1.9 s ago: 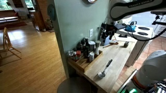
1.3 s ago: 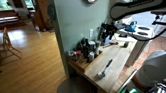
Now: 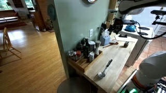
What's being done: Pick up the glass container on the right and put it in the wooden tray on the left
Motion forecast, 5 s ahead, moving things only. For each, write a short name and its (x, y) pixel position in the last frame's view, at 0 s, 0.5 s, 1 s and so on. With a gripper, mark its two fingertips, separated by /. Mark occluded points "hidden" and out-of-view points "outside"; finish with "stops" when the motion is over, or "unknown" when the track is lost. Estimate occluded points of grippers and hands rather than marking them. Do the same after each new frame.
gripper: (116, 34)/(110, 35) (126, 32)/(119, 32) (132, 35)/(124, 35) (134, 37)/(126, 36) (133, 37)/(125, 36) (131, 39)/(124, 38) (131, 41)/(125, 40) (132, 43)/(125, 42) (132, 44)/(125, 43) (129, 45)/(125, 45) (129, 45)/(125, 44)

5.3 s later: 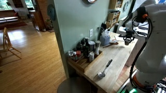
small glass jar with dark lid: (127, 42) (130, 44) (125, 45) (116, 47) (116, 47) (113, 50) (109, 52) (105, 52) (102, 52) (99, 52) (98, 52)
gripper: (130, 43)/(125, 43) (133, 44)/(129, 44) (128, 45)/(124, 46) (119, 46)/(115, 48) (119, 46)/(115, 48) (115, 49)/(112, 52) (110, 51)/(109, 54) (105, 50)/(106, 54) (102, 50)/(103, 54) (99, 50)/(101, 54) (96, 49)/(98, 53)

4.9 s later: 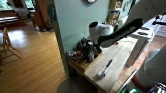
small glass jar with dark lid: (98, 52) (97, 52) (96, 53) (96, 53) (96, 53) (96, 54) (95, 54) stops
gripper: (97, 49)/(99, 53) (95, 49)/(98, 53) (95, 50)/(98, 53) (94, 52)/(97, 54) (94, 52)/(97, 54) (94, 52)/(97, 55) (94, 53)/(97, 55) (94, 52)/(98, 55) (93, 48)/(97, 52) (98, 43)/(102, 48) (107, 37)/(109, 42)

